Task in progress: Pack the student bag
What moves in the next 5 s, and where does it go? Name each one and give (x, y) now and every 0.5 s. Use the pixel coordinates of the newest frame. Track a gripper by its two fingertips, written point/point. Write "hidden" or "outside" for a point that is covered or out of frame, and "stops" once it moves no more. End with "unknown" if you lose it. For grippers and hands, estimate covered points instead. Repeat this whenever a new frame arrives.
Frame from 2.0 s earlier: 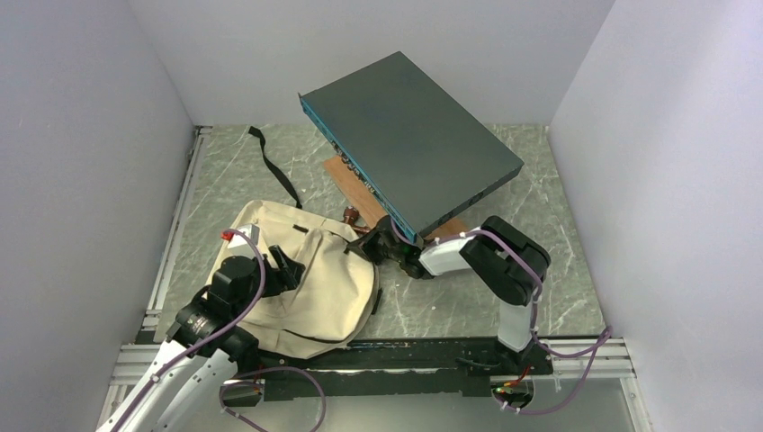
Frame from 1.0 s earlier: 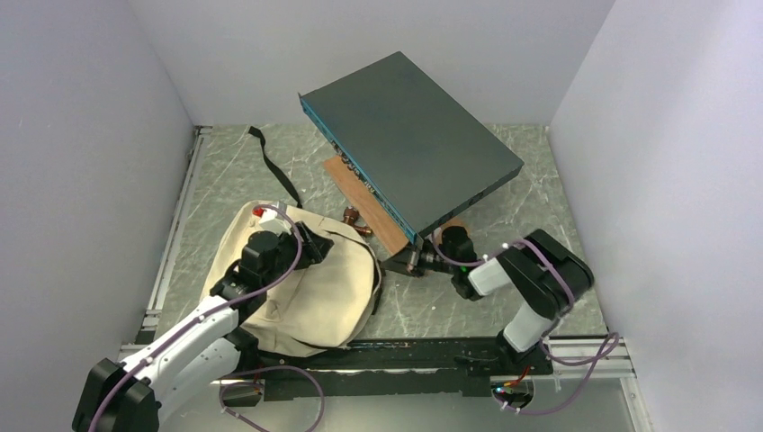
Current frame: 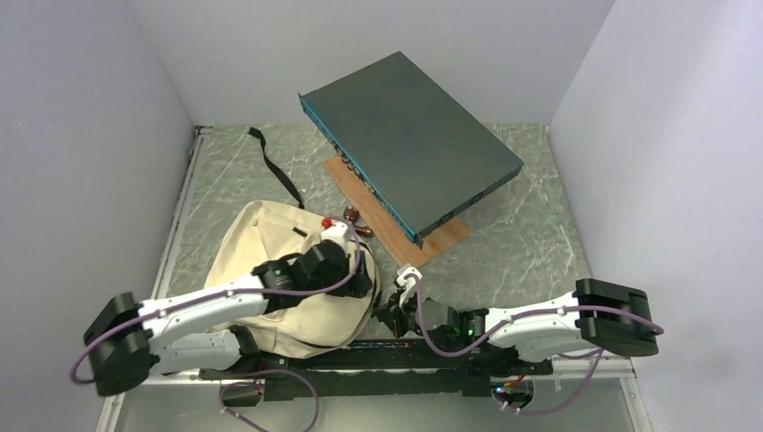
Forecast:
cream backpack with black straps: (298, 278) (297, 278) (292, 277) (287, 274) (281, 267) (289, 270) stops
robot's left gripper: (345, 279)/(370, 284) (357, 275)/(374, 280) (356, 265)/(356, 265) (337, 241)/(337, 241) (324, 219)/(324, 219) (309, 204)/(328, 211) (340, 273)/(358, 283) (351, 291)/(360, 297) (356, 294)/(356, 294) (352, 291)/(355, 293) (343, 291)/(361, 303)
robot's right gripper: (374, 311)/(374, 311) (373, 317)/(373, 317) (348, 343)/(348, 343) (331, 352)/(331, 352) (294, 338)/(294, 338) (333, 327)/(333, 327) (346, 337)/(346, 337) (349, 340)/(349, 340) (346, 347)/(362, 329) (339, 338)/(341, 337) (340, 335)/(340, 335)

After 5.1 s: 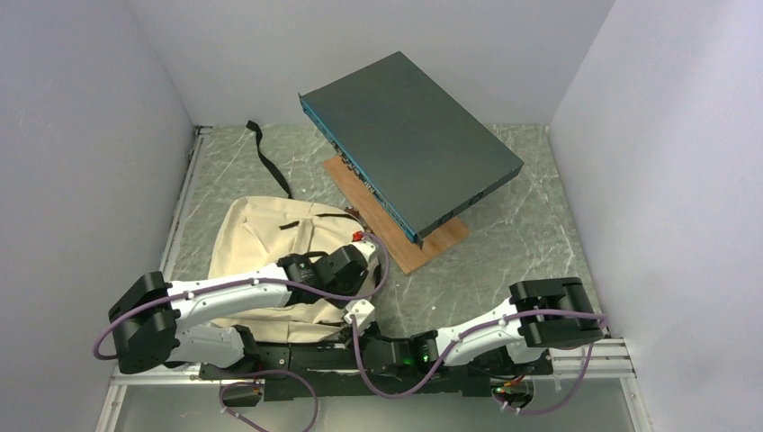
robot's left gripper: (347, 296)/(353, 300) (340, 281)/(340, 281) (322, 269)/(322, 269) (333, 276)/(342, 283) (321, 282)/(337, 292) (316, 316)/(329, 320) (315, 325)/(331, 329) (325, 323)/(333, 325) (327, 321)/(330, 322) (323, 317)/(323, 317) (309, 316)/(309, 316)
robot's right gripper: (340, 336)/(340, 336) (316, 336)/(316, 336) (287, 328)/(287, 328) (321, 363)/(330, 345) (345, 328)/(369, 325) (342, 302)/(365, 307) (341, 306)/(342, 306) (339, 307)/(340, 307) (339, 306)/(339, 306) (348, 302)/(349, 302) (362, 296)/(362, 296)

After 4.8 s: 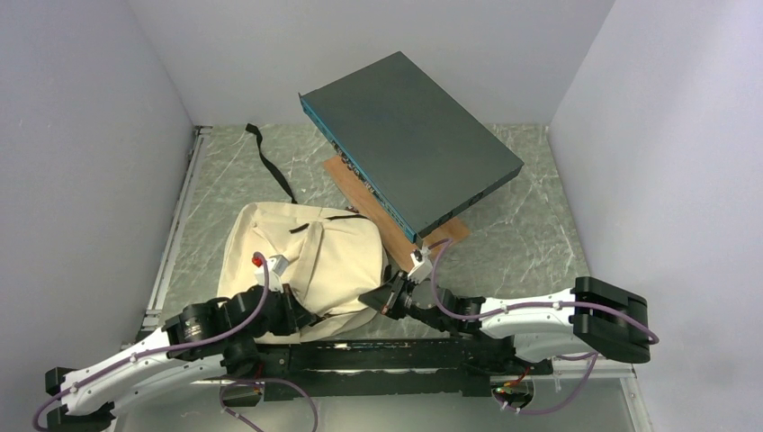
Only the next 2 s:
robot's left gripper: (313, 316)/(313, 316) (293, 316)/(293, 316) (295, 308)/(311, 306) (319, 317)/(331, 320) (328, 320)/(336, 323)

